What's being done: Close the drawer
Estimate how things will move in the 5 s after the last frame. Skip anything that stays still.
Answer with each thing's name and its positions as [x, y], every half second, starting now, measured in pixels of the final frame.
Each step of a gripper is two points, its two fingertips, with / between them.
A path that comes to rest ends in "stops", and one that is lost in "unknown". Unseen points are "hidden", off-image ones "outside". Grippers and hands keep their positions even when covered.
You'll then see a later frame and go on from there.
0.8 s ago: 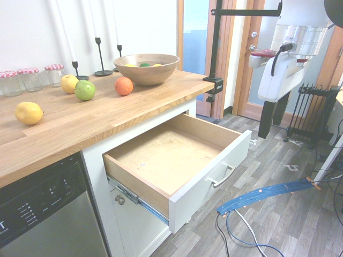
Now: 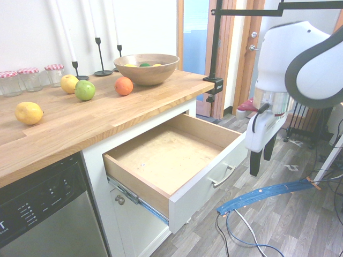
white wooden drawer: [176, 164] [176, 164] [176, 164] [176, 164] [176, 164] [175, 163] [173, 162] [167, 159] [160, 155] [153, 151] [148, 148]
robot gripper: [254, 175]/[267, 160] [244, 190]/[257, 174] [235, 202]/[249, 186] [232, 199]/[244, 187] [234, 196]/[241, 190] [232, 192]/[236, 189] [224, 185]/[227, 183] [212, 178]/[215, 176] [199, 171]/[202, 169] [184, 162]/[187, 160] [173, 156]/[176, 155]

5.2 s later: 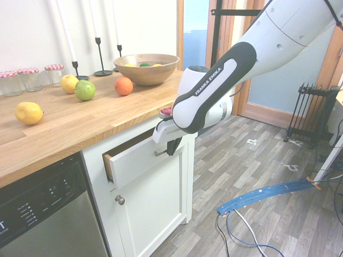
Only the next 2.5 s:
robot gripper: [169, 155]/[172, 154] [175, 159]/[177, 158] [180, 163]/[182, 162] [191, 163]/[193, 162] [226, 143]/[229, 142] [261, 145]/[264, 144]

